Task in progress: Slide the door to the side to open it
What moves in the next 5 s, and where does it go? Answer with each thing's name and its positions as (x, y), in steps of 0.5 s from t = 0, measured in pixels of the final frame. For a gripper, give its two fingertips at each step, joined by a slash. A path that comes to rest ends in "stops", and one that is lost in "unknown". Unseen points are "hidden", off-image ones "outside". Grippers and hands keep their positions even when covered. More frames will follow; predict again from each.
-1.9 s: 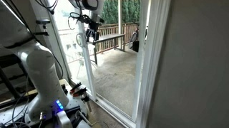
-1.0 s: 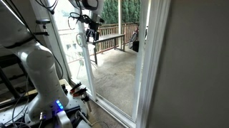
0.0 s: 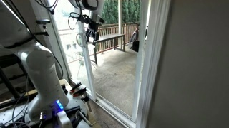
gripper: (94, 45)/(88, 42) (94, 45)/(88, 42) (94, 45)/(88, 42) (94, 45)/(88, 42) (94, 45)/(88, 42) (96, 45)/(90, 43) (111, 39)/(102, 39) (118, 34)/(108, 36) (119, 33)/(109, 35) (122, 42)/(113, 44) (129, 46)/(119, 47)

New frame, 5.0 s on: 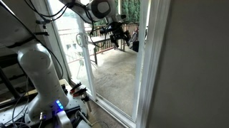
gripper: (129, 46)/(119, 47) (131, 45)/(121, 47) (135, 43)/(125, 46) (138, 46)/(129, 50) (136, 49)/(127, 52) (135, 50)/(126, 53) (136, 48)/(127, 51) (136, 48)/(127, 52) (131, 51)/(123, 54) (132, 49)/(123, 52) (131, 54)/(122, 57)

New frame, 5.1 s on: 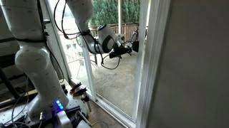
gripper: (130, 55)/(122, 58) (131, 51)/(122, 54) (133, 46)/(124, 49) (135, 44)/(127, 47) (138, 48)/(129, 51) (138, 48)/(129, 51) (136, 48)/(127, 50) (134, 45)/(125, 47) (134, 45)/(125, 47) (132, 45)/(123, 47) (128, 45)/(120, 47)

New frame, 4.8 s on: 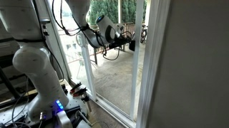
white-framed sliding screen door: (111, 51) (108, 51) (107, 50) (107, 50) (107, 50) (107, 50) (107, 50) (106, 50) (103, 50) (100, 49) (99, 49)
gripper: (130, 45)/(122, 47) (123, 45)/(115, 48) (117, 47)/(109, 50) (121, 49)/(113, 51) (129, 48)/(120, 51) (134, 47)/(125, 50) (136, 46)/(127, 49) (133, 47)/(125, 50) (129, 47)/(121, 50) (123, 48)/(115, 51) (121, 48)/(113, 52)

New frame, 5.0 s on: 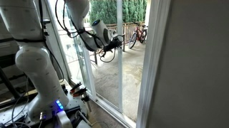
white-framed sliding screen door: (99, 49) (99, 49) (99, 49) (99, 49) (98, 49) (97, 48) (95, 48) stops
gripper: (121, 48)/(113, 52) (121, 49)/(113, 52) (129, 52)/(120, 55) (127, 48)/(118, 51) (123, 46)/(115, 49) (120, 46)/(112, 48) (113, 45)/(105, 47) (105, 45)/(97, 47) (105, 45)/(97, 47) (117, 38)/(109, 39) (117, 28)/(109, 29)

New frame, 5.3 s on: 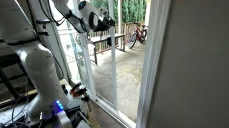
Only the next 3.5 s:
white-framed sliding screen door: (94, 48) (91, 47) (89, 46) stops
gripper: (114, 26)/(107, 27) (110, 26)/(103, 27) (106, 26)/(98, 27) (104, 26)/(97, 27) (104, 26)/(97, 27) (105, 23)/(98, 25) (111, 23)/(104, 24) (114, 25)/(107, 26)

